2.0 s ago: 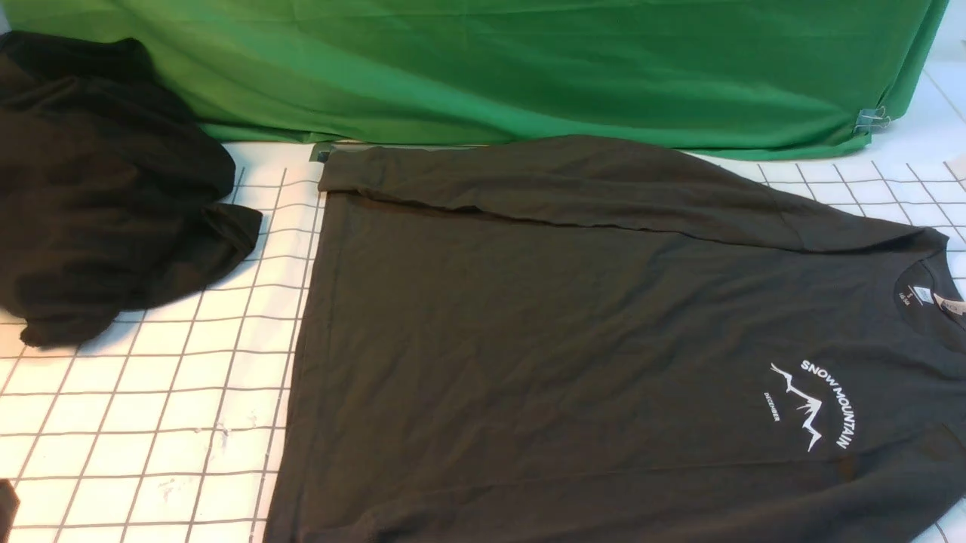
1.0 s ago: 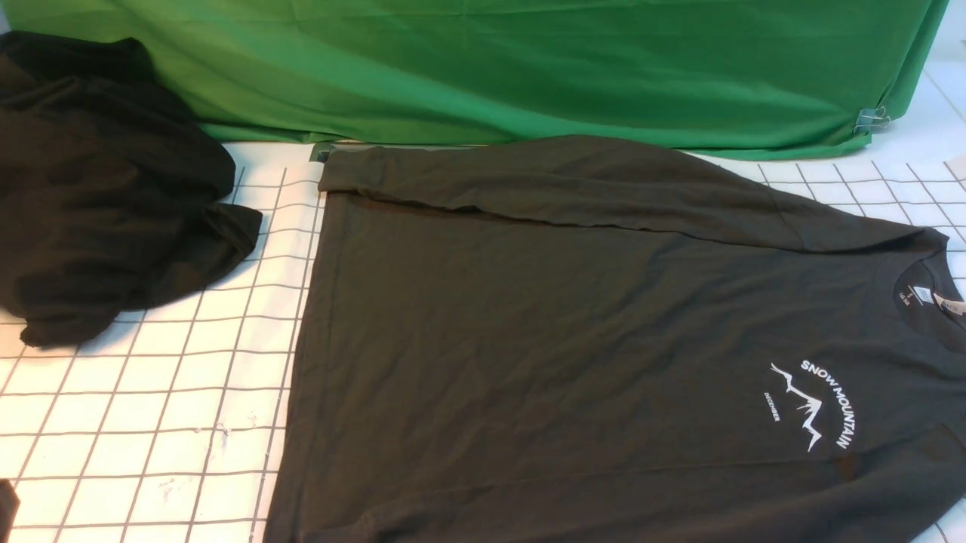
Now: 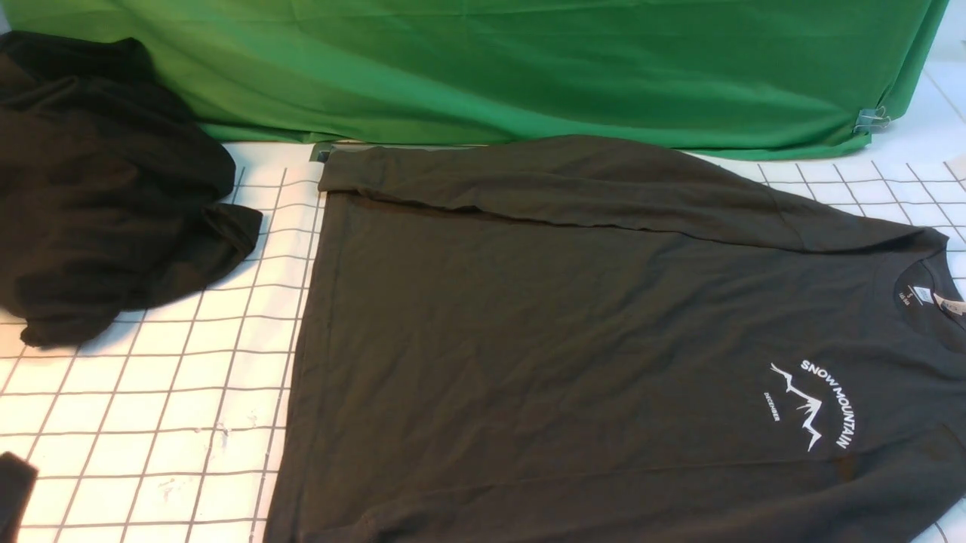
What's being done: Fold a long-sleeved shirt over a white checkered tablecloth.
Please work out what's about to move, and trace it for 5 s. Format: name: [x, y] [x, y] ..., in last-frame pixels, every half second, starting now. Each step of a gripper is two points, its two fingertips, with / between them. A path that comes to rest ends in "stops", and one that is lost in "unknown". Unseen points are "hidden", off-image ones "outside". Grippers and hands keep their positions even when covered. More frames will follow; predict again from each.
dark long-sleeved shirt: [611, 362] [611, 362] [611, 362] [611, 362] [611, 362] [611, 362] [610, 359] [603, 346] stops
robot's left gripper: [15, 469]/[16, 469] [7, 432]/[7, 431] [129, 315]/[130, 315] [275, 539]/[282, 539] [297, 538]/[338, 539] outside [337, 455]/[339, 455] [351, 209]/[352, 209] [330, 238]/[349, 230] [349, 196]/[373, 170] [353, 189]/[362, 171]
robot's right gripper: outside outside outside outside outside [964, 484]/outside [963, 484]/outside [964, 506]/outside [963, 509]/outside [961, 501]/outside [959, 477]/outside

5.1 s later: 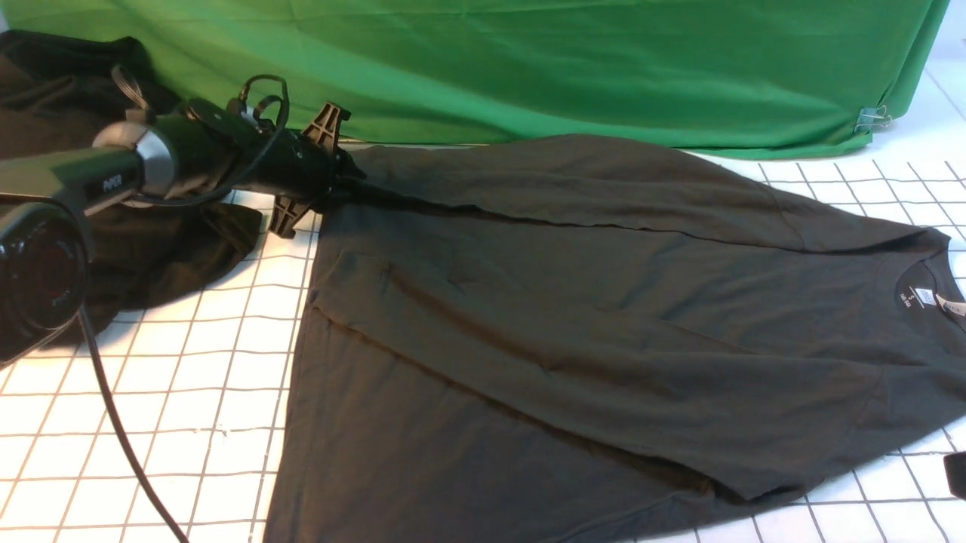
robot's left gripper: [354, 187]/[361, 173] [385, 109]/[386, 107] [345, 359]/[347, 358] [298, 425]/[344, 415] outside/[288, 538] outside outside outside outside outside outside
robot's right gripper: [958, 473]/outside [956, 462]/outside [955, 457]/outside [954, 445]/outside [954, 427]/outside [954, 416]/outside [896, 500]/[934, 482] outside/[825, 541] outside/[829, 538] outside/[829, 536] outside/[821, 533]

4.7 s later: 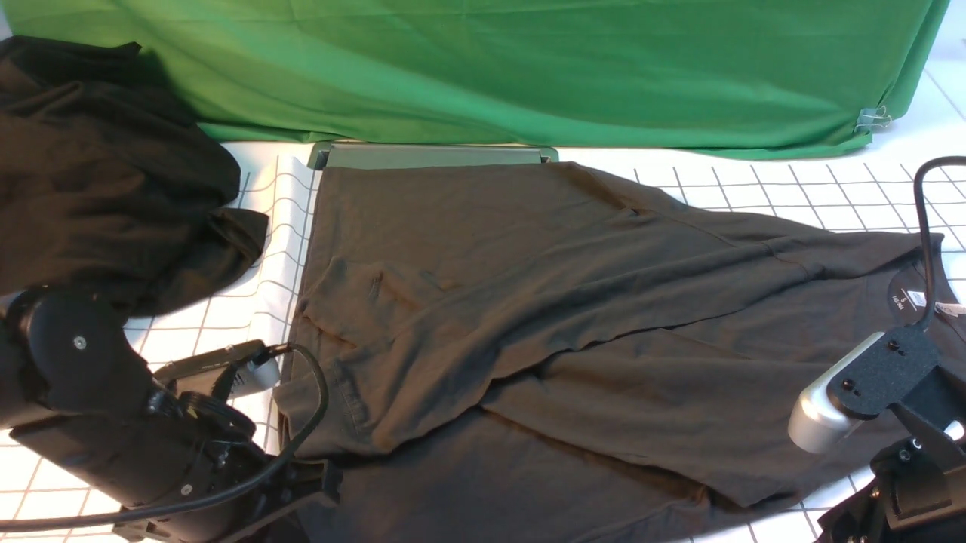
dark long-sleeved shirt: [595, 356] [595, 356] [595, 356] [595, 356] [600, 376] [611, 355] [621, 326] [620, 308] [619, 301] stops
robot's left gripper: outside [251, 519]/[252, 519] [258, 523]/[259, 522] [258, 523]/[259, 522] [247, 526]/[248, 526] [267, 440]/[268, 440] [326, 240]/[326, 240] [321, 224]/[321, 223] [305, 211]/[322, 199] [304, 161]/[332, 146] [328, 196]/[328, 196]
robot's right gripper: outside/[829, 536] outside/[790, 526] outside/[740, 476] [703, 529]/[718, 492] [745, 520]/[747, 516] [766, 515]/[768, 511] [725, 261]/[728, 259] [663, 227]/[667, 225] [627, 208]/[655, 194] [696, 161]/[706, 155] outside

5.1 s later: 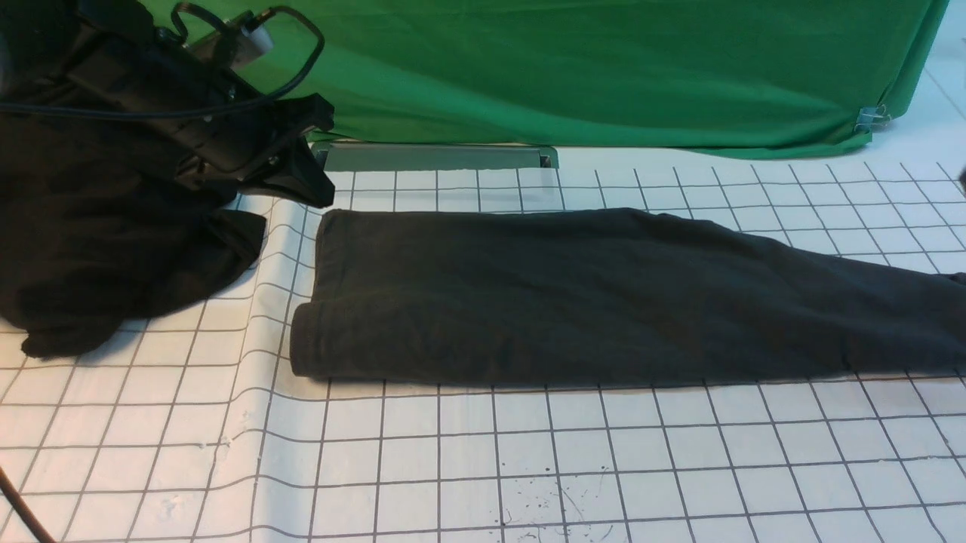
dark long-sleeved shirt: [619, 300] [619, 300] [619, 300] [622, 300] [626, 300] [626, 300] [642, 300] [689, 297] [673, 284] [637, 279] [616, 294]
robot's left gripper: [327, 196]/[328, 196] [326, 194]/[326, 193] [326, 193]/[326, 193] [326, 193]/[326, 193] [326, 195]/[326, 194] [326, 195]/[327, 195] [327, 208]/[328, 207] [318, 182]/[318, 182] [409, 221]/[409, 220] [445, 363]/[445, 363] [336, 239]/[336, 238]
robot's right gripper: outside outside outside outside outside outside [956, 333]/[964, 335] outside [787, 123]/[790, 124] [637, 146]/[640, 147] [525, 188]/[529, 188]

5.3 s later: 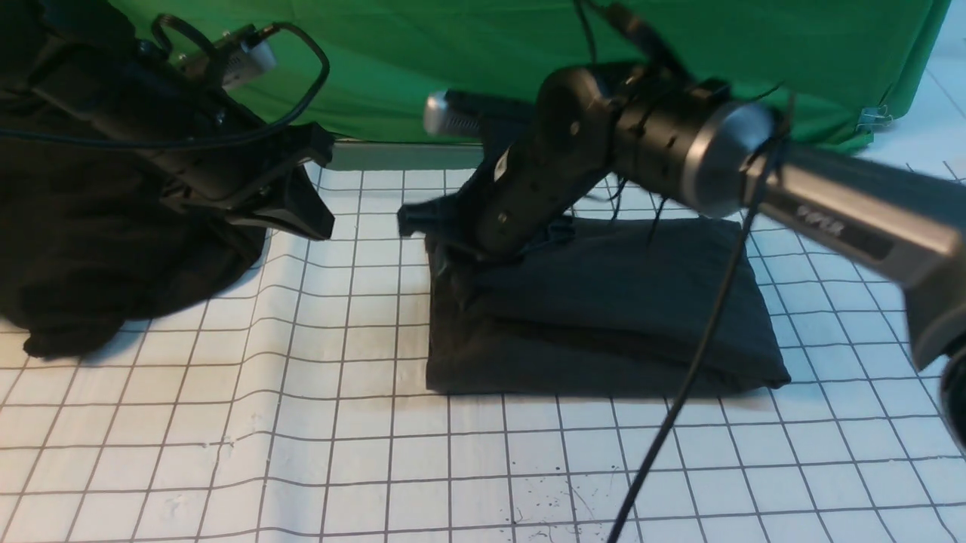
dark long-sleeved shirt: [602, 306] [600, 306] [599, 306] [599, 306] [610, 343] [625, 402] [629, 416] stops
robot's left gripper: [324, 227]/[325, 227] [337, 233]/[338, 233] [388, 270]/[400, 267] [430, 359]/[482, 352] [466, 359]/[468, 359] [472, 488]/[474, 488] [437, 499]/[470, 503] [429, 342]/[483, 354] [450, 320]/[473, 325] [456, 312]/[472, 315] [457, 312]/[464, 313]
robot's right gripper: [436, 263]/[457, 265] [522, 173]/[580, 174] [730, 313]/[785, 303] [718, 384]/[777, 369] [748, 384]/[757, 381] [815, 491]/[825, 488] [803, 498]/[850, 484] [917, 438]/[938, 430] outside outside outside

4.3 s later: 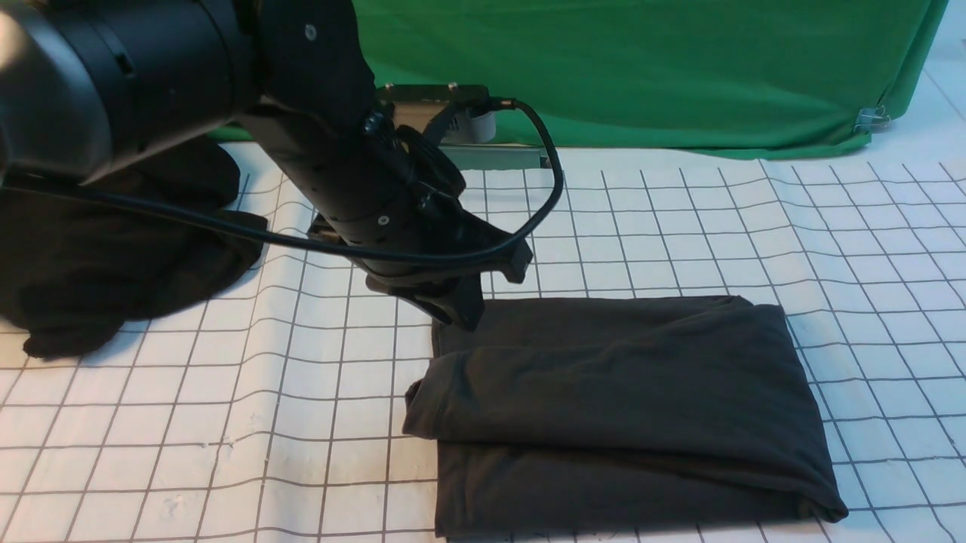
robot's left gripper: [456, 312]/[472, 315] [454, 311]/[469, 314] [458, 315]/[458, 315] [457, 306]/[457, 306] [393, 251]/[393, 251] [177, 279]/[177, 279] [41, 318]/[41, 318] [151, 434]/[151, 434] [85, 449]/[86, 449] [36, 495]/[36, 495] [15, 495]/[16, 495]

